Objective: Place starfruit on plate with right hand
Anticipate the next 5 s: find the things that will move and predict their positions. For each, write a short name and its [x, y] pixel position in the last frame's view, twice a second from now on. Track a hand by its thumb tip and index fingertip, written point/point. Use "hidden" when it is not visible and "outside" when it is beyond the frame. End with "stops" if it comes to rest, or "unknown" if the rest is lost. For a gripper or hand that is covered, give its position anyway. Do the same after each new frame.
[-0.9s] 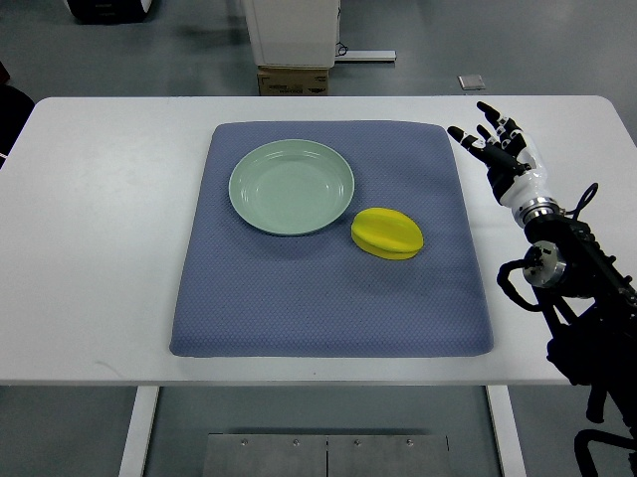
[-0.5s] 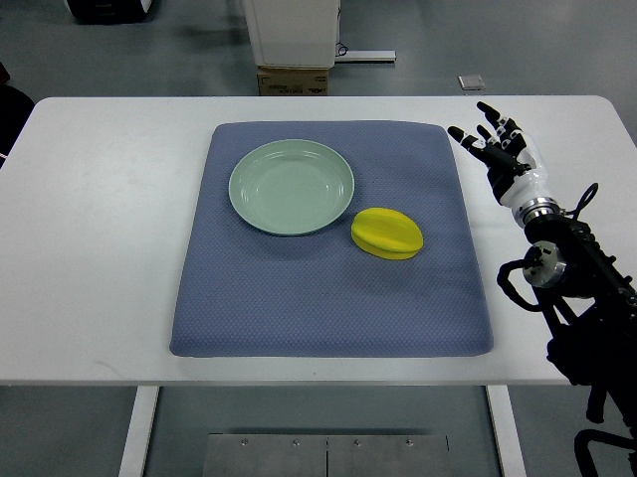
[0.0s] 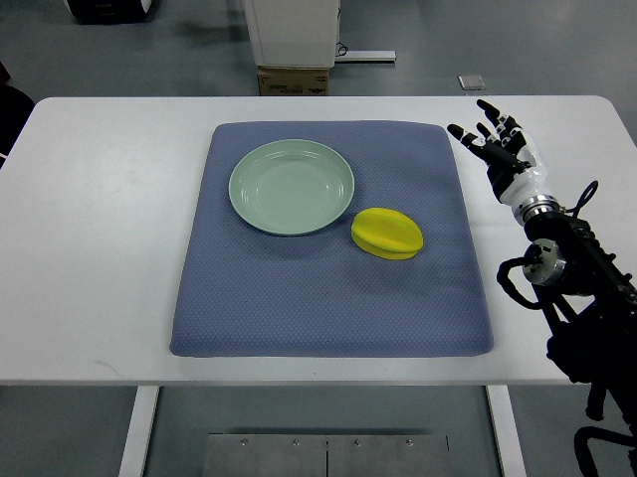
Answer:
black and white robot hand: [449, 126]/[478, 101] [449, 125]/[477, 102] [442, 131]/[470, 105] [434, 150]/[459, 115] [420, 178]/[433, 128] [393, 224]/[388, 167] [382, 251]/[368, 192] [393, 252]/[380, 198] [403, 252]/[392, 205] [404, 241]/[392, 202] [401, 238]/[389, 200]

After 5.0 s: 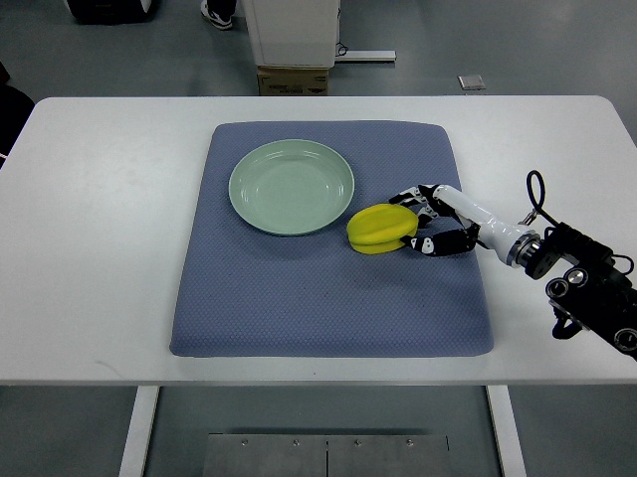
yellow starfruit: [382, 229] [385, 214] [387, 206] [391, 195] [381, 180] [348, 161] [291, 163] [295, 171] [307, 181] [302, 191] [300, 195]
black and white robot hand: [401, 238]/[389, 201] [404, 219]/[394, 184] [405, 210]/[396, 175] [407, 198]/[400, 164] [398, 182]/[392, 147] [364, 162]/[359, 127] [308, 161]/[301, 126] [306, 166]/[302, 136] [317, 175]/[314, 147] [317, 192]/[316, 151] [317, 189]/[319, 135]

